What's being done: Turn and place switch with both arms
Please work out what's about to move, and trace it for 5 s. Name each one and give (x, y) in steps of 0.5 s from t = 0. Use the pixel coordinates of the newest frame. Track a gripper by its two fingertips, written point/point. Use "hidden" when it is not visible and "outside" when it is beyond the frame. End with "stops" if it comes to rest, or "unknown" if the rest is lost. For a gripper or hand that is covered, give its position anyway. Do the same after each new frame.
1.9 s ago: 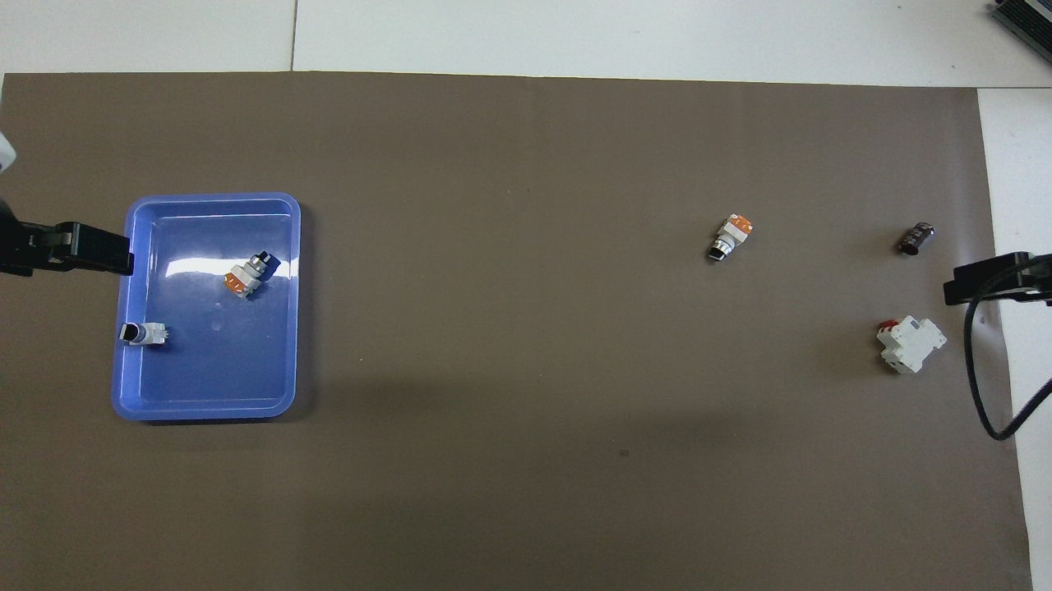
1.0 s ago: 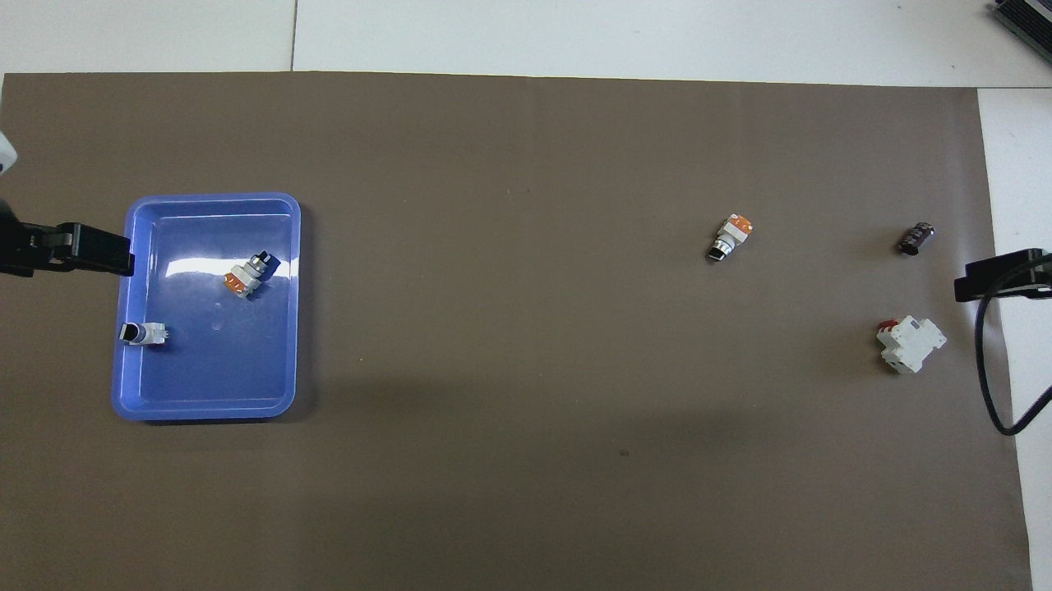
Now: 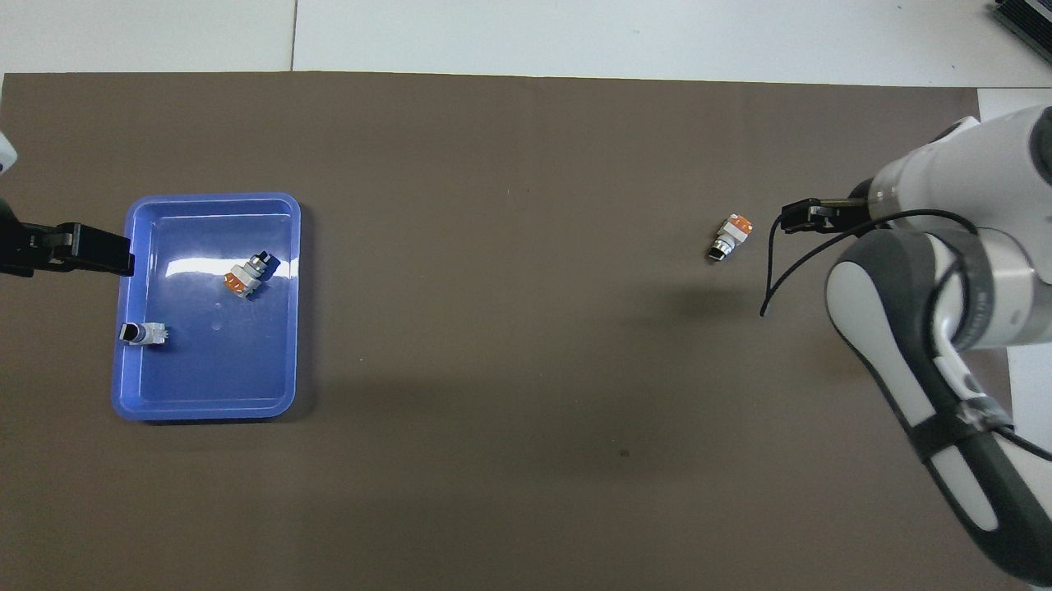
white and orange rotary switch: (731, 236) (731, 236) (731, 236) (731, 236) (735, 235) (722, 232) (696, 234) (621, 216) (522, 209) (476, 235) (465, 244)
robot's left gripper: (115, 264)/(18, 265) (115, 264)/(18, 265) (115, 264)/(18, 265) (115, 264)/(18, 265) (115, 264)/(18, 265) (115, 264)/(18, 265) (115, 264)/(18, 265) (115, 264)/(18, 265) (115, 264)/(18, 265) (119, 265)/(22, 265) (177, 256)/(95, 273)
robot's right gripper: (853, 229)/(785, 224) (770, 241)/(713, 226) (761, 250)/(711, 225) (759, 251)/(714, 226) (743, 246)/(721, 233) (724, 241)/(706, 224) (690, 248)/(679, 220) (614, 247)/(615, 209) (503, 231)/(510, 191) (461, 263)/(464, 221) (450, 270)/(452, 228)

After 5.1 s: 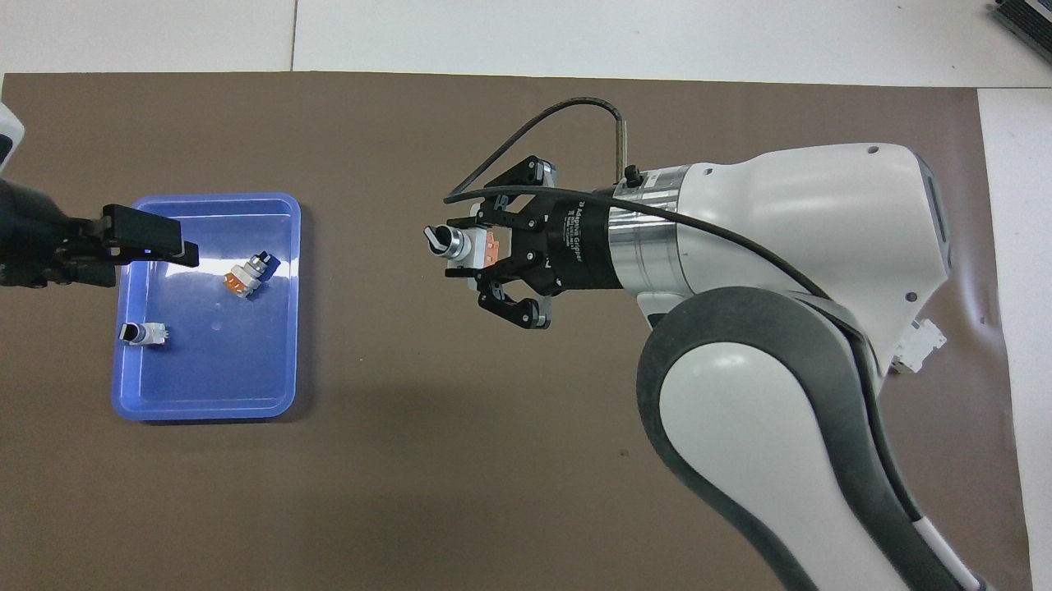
white and orange rotary switch: (464, 245) (465, 225) (465, 226) (452, 245) (427, 266) stops
robot's left gripper: (185, 254)/(105, 274) (251, 237)/(191, 280) (319, 212)/(272, 268) (344, 176)/(313, 243) (394, 172)/(372, 232) (381, 188)/(364, 234) (349, 199)/(332, 247) (371, 203)/(354, 250) (382, 208)/(366, 254) (385, 202)/(370, 248) (391, 215)/(377, 255)
robot's right gripper: (450, 272)/(452, 229) (451, 253)/(453, 208) (451, 255)/(453, 210) (445, 269)/(444, 224) (412, 297)/(408, 253) stops

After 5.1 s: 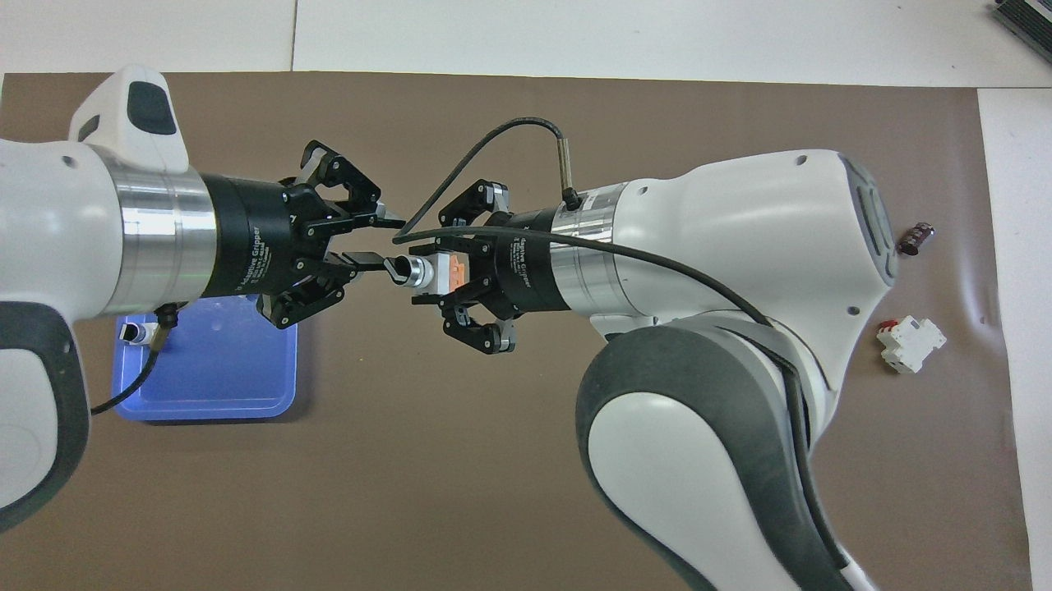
robot's left gripper: (391, 218)/(376, 257) (389, 240)/(374, 276) (410, 258)/(393, 292) (406, 266)/(391, 295) (402, 267)/(387, 297) (370, 248)/(352, 290) (375, 251)/(358, 289) (382, 247)/(365, 284) (394, 253)/(377, 288) (394, 260)/(382, 286) (390, 272)/(386, 281)

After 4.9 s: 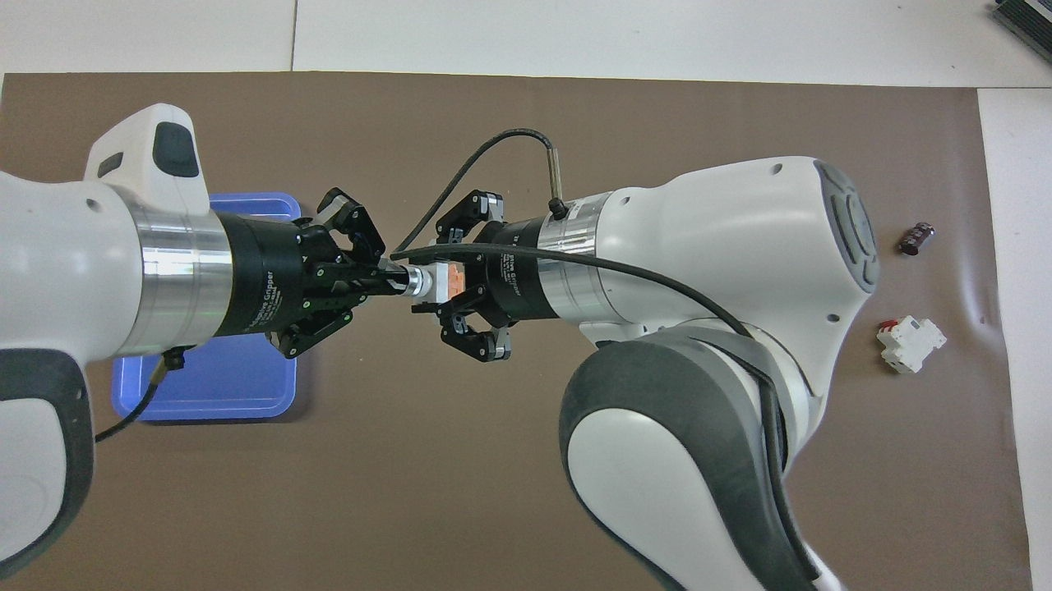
white and orange rotary switch: (424, 281) (424, 283) (424, 281) (426, 276) (421, 280) (412, 286) (404, 287) (361, 286) (303, 298) (202, 306) (208, 294)
robot's left gripper: (391, 270)/(385, 280) (390, 274)/(385, 284) (388, 272)/(385, 283) (388, 266)/(389, 277) (379, 276)/(385, 285) (369, 285)/(377, 291) (368, 287)/(376, 292) (326, 283)/(334, 289) (273, 301)/(279, 307) (162, 303)/(165, 311) (173, 287)/(172, 295)
robot's right gripper: (417, 306)/(415, 264) (416, 309)/(414, 268) (417, 307)/(415, 265) (418, 299)/(417, 257) (412, 305)/(410, 264) (405, 310)/(402, 270) (404, 311)/(402, 271) (435, 333)/(428, 239) (530, 375)/(483, 287) (659, 303)/(586, 252) (853, 226)/(768, 216)

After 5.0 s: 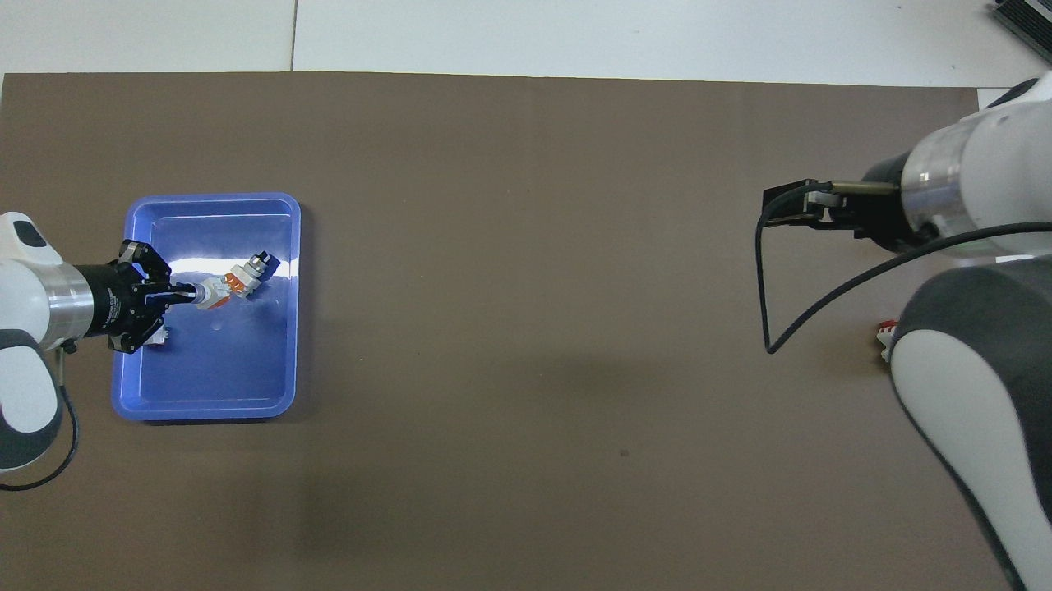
white and orange rotary switch: (209, 294) (188, 297) (188, 316) stops
robot's left gripper: (172, 288)/(171, 295) (157, 290)/(153, 295) (162, 312)/(155, 315) (175, 267)/(119, 284) (185, 226)/(117, 239) (213, 244)/(134, 249) (211, 245)/(130, 245) (178, 237)/(95, 238) (164, 230)/(69, 233) (151, 224)/(56, 217) (129, 227)/(29, 219)
robot's right gripper: (848, 227)/(764, 216) outside/(968, 261) outside/(979, 289) outside/(978, 292) outside/(956, 310) stops

